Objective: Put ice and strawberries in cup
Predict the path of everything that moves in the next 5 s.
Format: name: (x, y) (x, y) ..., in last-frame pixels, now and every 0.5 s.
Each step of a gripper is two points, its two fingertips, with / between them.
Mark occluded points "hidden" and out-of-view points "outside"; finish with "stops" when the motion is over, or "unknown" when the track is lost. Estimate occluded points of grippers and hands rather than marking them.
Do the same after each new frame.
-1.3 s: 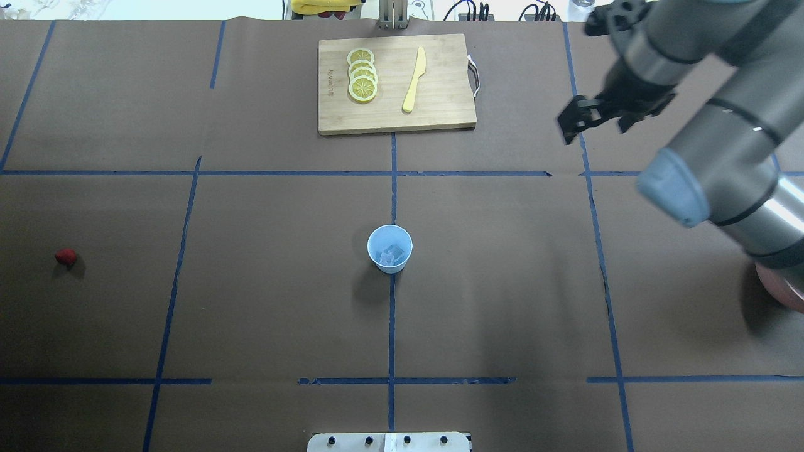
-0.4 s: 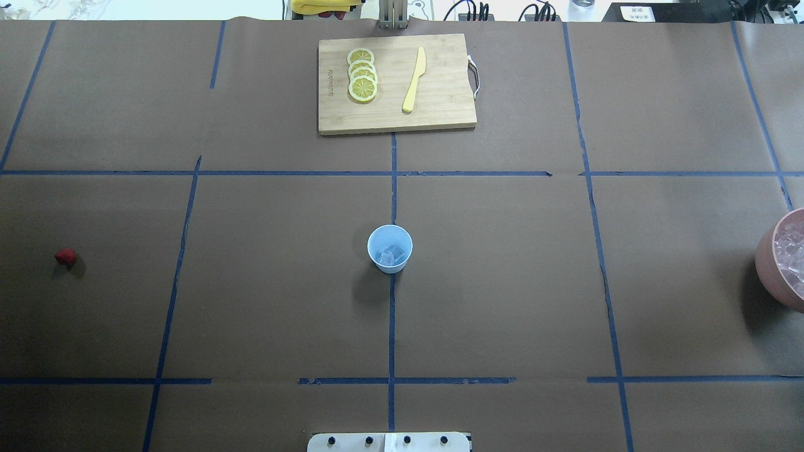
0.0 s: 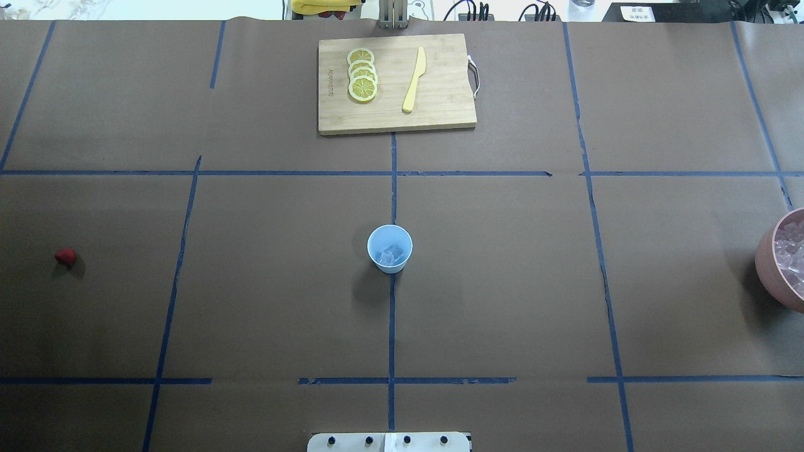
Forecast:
red strawberry: (65, 257) (65, 257) (65, 257) (65, 257) (65, 257) (65, 257) (65, 257) (67, 258) (74, 250) (126, 216) (194, 204)
left gripper: outside outside outside (56, 237)/(18, 233) (78, 245)/(41, 241) (88, 250)/(51, 248) (85, 254)/(54, 252) (79, 257)/(59, 256) (85, 248)/(66, 248) (138, 213)/(118, 213) (206, 202)/(185, 202)

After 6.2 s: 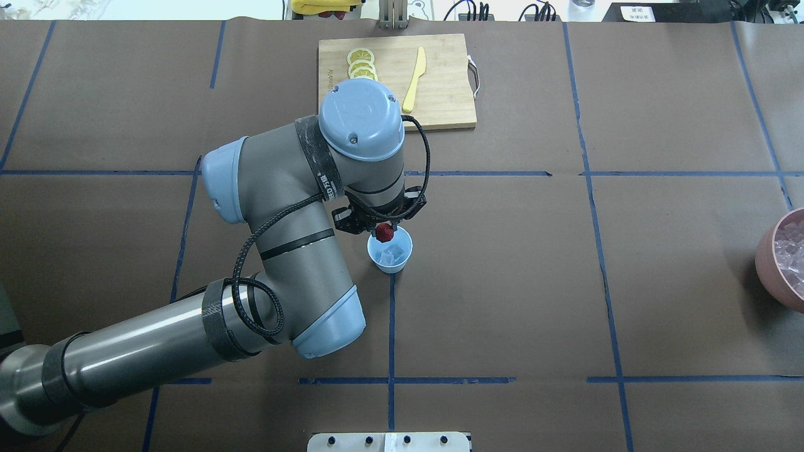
red strawberry: (384, 231) (385, 243) stops
left gripper: (396, 229)/(374, 230) (406, 223)/(360, 233) (361, 222)/(301, 227) (174, 181)/(138, 175) outside outside outside outside outside outside outside

